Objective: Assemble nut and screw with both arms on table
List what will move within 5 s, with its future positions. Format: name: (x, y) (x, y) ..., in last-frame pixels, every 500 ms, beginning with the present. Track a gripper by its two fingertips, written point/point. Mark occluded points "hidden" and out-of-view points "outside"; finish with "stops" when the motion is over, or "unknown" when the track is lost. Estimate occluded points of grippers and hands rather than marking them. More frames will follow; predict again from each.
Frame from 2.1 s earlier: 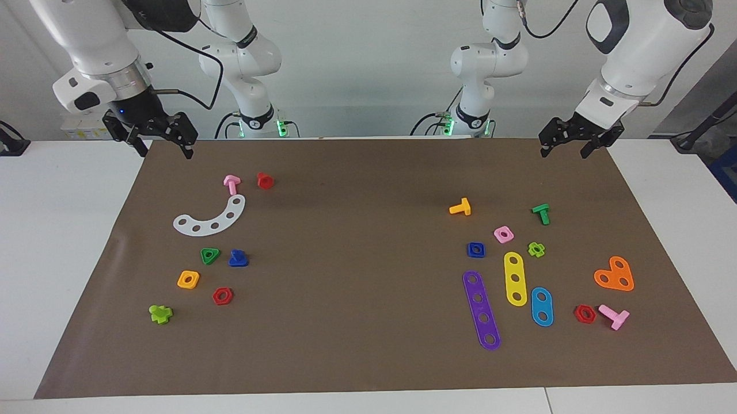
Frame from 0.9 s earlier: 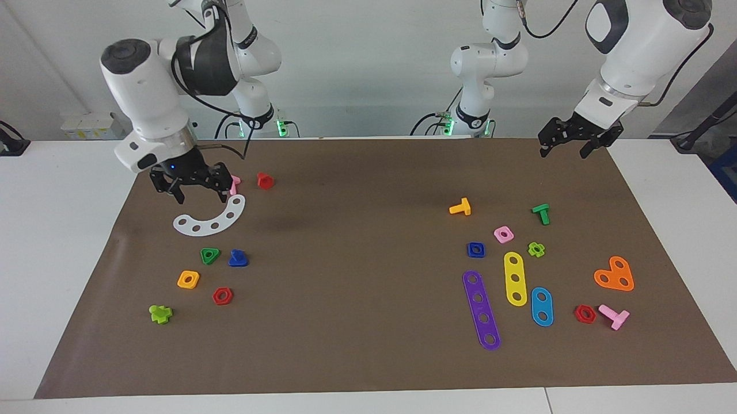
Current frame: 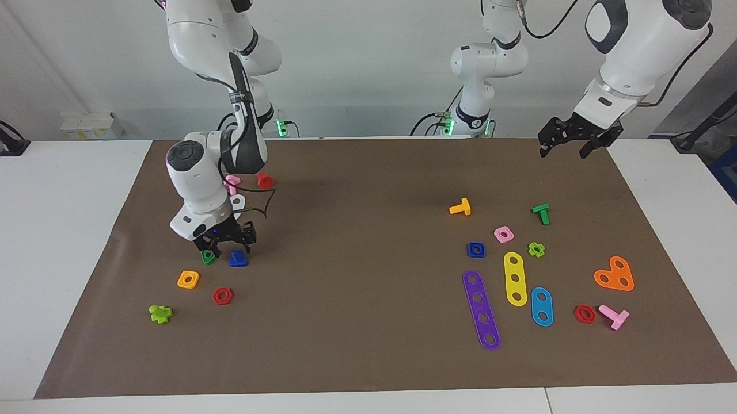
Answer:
blue plastic screw: (238, 259) (238, 259) (238, 260) (253, 255) (318, 236) (374, 232) (386, 240) stops
robot's left gripper: (545, 153)/(582, 154) (545, 153)/(582, 154) (545, 153)/(582, 154) (545, 154)/(583, 154) (546, 154)/(583, 154) (547, 154)/(585, 155) (546, 155)/(584, 156) (522, 166)/(559, 165) (490, 204)/(525, 204) (469, 235)/(501, 236) (464, 247)/(491, 247)
robot's right gripper: (218, 255)/(247, 251) (227, 258)/(244, 256) (235, 258)/(242, 258) (241, 254)/(248, 253) (321, 231)/(328, 232) (377, 230)/(384, 231) (384, 238)/(390, 239) (373, 235)/(400, 240) (291, 221)/(328, 227) (182, 183)/(220, 188) (141, 156)/(181, 158)

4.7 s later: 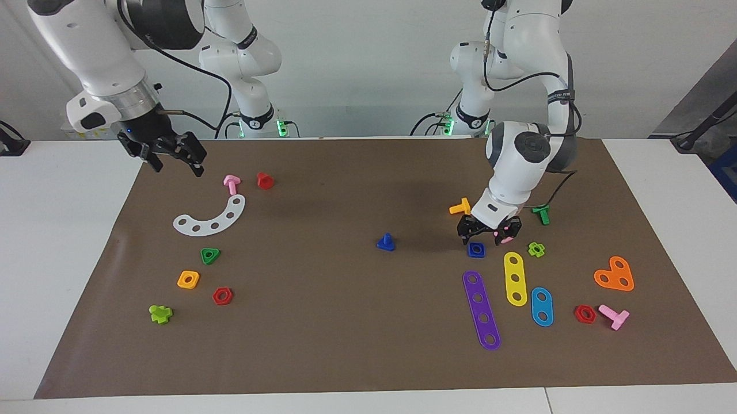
blue square nut: (476, 250) (476, 250) (476, 250) (476, 250) (476, 250) (476, 250) (477, 252) (445, 242) (420, 238) (397, 235) (392, 233)
robot's left gripper: (466, 242)/(496, 242) (464, 247)/(491, 248) (463, 248)/(489, 250) (465, 249)/(489, 251) (466, 249)/(488, 251) (468, 250)/(485, 252) (470, 251)/(485, 252) (438, 243)/(454, 243) (405, 237)/(420, 235) (388, 235)/(403, 233) (382, 233)/(397, 231)
robot's right gripper: (162, 170)/(200, 174) (148, 156)/(190, 158) (151, 156)/(193, 158) stops

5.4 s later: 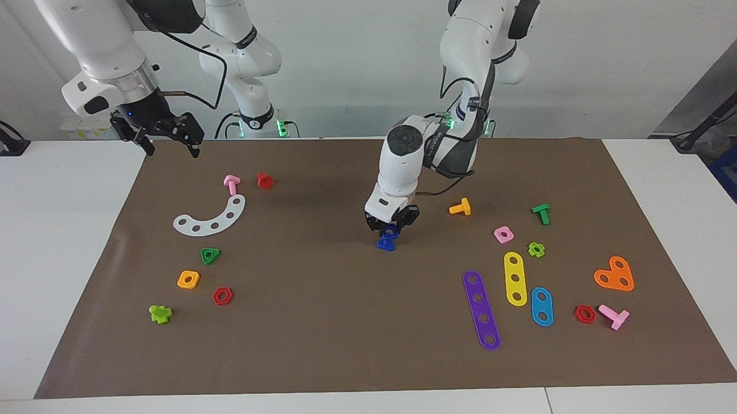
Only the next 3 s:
robot's left gripper: (381, 234)/(396, 232) (380, 237)/(395, 235) (376, 239)/(399, 235) (375, 237)/(402, 232) (414, 228)/(443, 223) (511, 205)/(548, 205) (544, 179)/(583, 179)

